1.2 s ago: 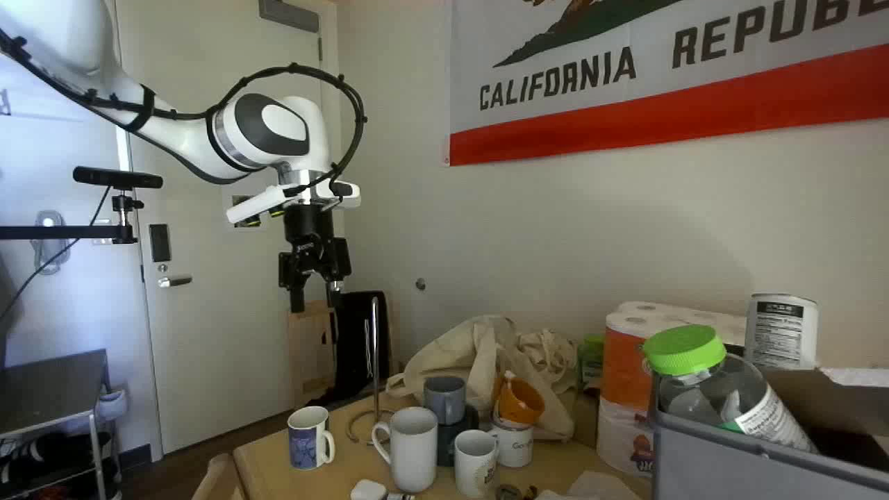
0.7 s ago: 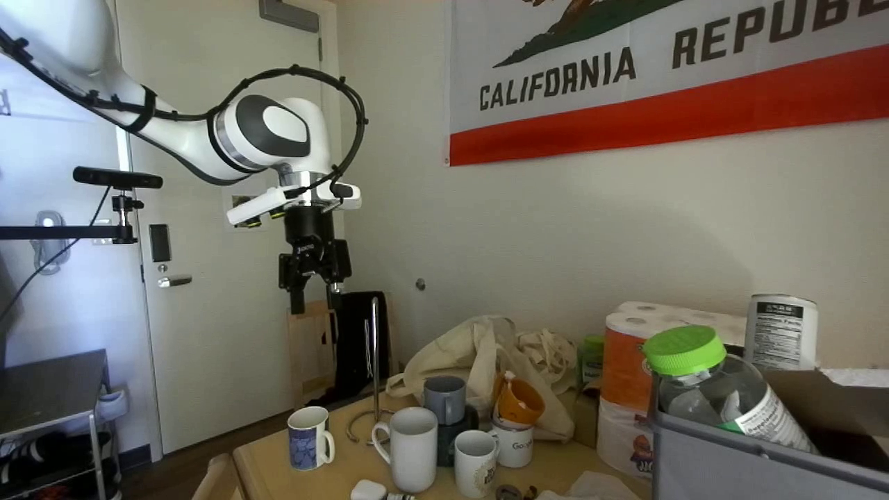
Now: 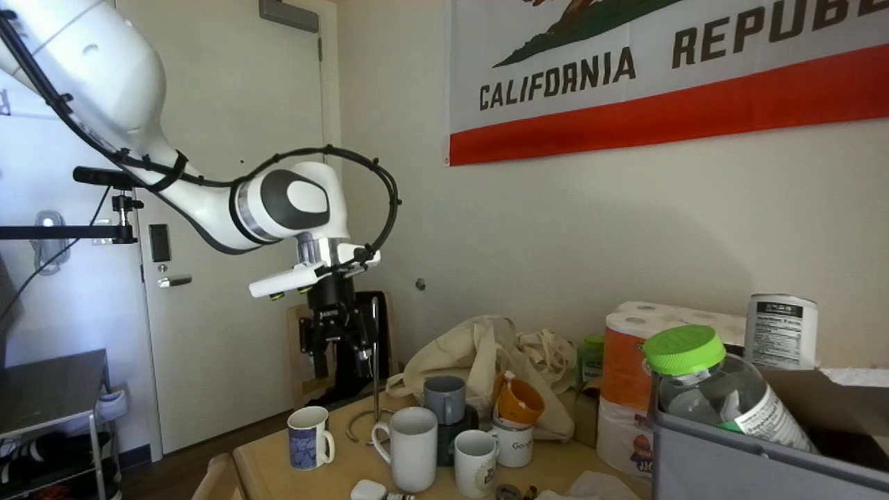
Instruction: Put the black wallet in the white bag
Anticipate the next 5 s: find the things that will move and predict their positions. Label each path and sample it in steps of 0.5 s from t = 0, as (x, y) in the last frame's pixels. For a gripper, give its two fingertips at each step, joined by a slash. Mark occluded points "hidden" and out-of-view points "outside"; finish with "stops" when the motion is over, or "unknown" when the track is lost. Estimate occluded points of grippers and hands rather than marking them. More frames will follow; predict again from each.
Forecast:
black wallet: hidden hidden hidden hidden hidden hidden hidden (394, 498) (412, 452) (444, 362) (440, 313)
gripper: (364, 375)/(325, 378) (363, 455)/(318, 458) outside outside outside outside outside (384, 486)/(374, 487) (403, 428)/(394, 429) (439, 324)/(431, 328) (425, 295)/(419, 299)

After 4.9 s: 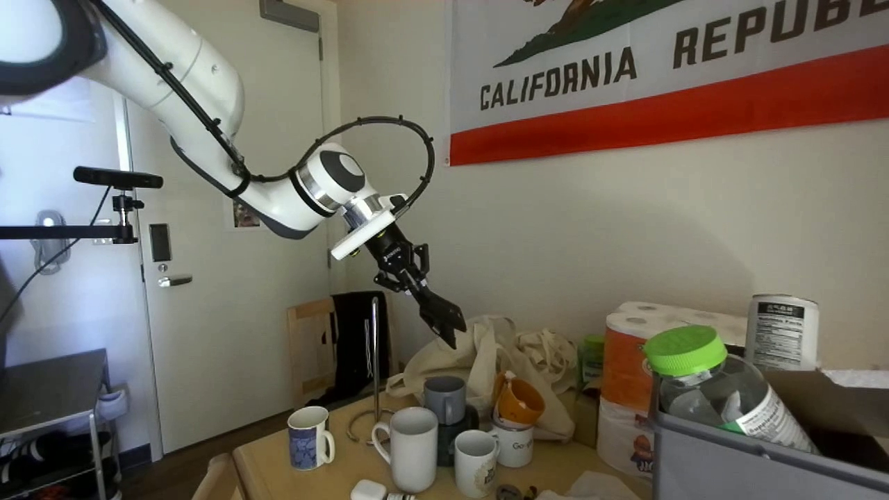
black wallet: (442, 315) (434, 308) (434, 308) (438, 326) (448, 343) (445, 358) (432, 374) (426, 381) stops
gripper: (429, 296)/(423, 301) (421, 293)/(415, 297) (425, 293)/(420, 296) (426, 316)/(422, 319) (438, 333)/(434, 337) (449, 336)/(439, 347) (449, 309)/(429, 331) (447, 270)/(422, 292) (465, 222)/(433, 244) (499, 215)/(454, 226) (502, 234)/(452, 231)

